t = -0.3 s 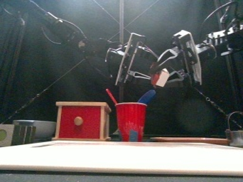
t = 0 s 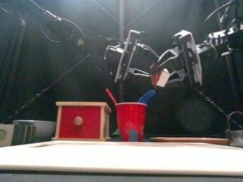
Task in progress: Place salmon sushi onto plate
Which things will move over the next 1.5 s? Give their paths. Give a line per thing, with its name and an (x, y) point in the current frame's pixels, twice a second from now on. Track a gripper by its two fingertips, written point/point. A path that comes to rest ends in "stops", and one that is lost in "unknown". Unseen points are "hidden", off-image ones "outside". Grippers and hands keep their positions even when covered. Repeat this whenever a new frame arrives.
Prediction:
salmon sushi toy: (159, 76) (169, 79) (178, 102) (184, 121)
robot's left gripper: (153, 76)/(160, 57) (142, 78)/(149, 62) (134, 70)/(139, 53) (125, 63)/(127, 45)
robot's right gripper: (152, 67)/(158, 83) (160, 71)/(166, 86) (169, 96)/(178, 107) (176, 121)/(187, 128)

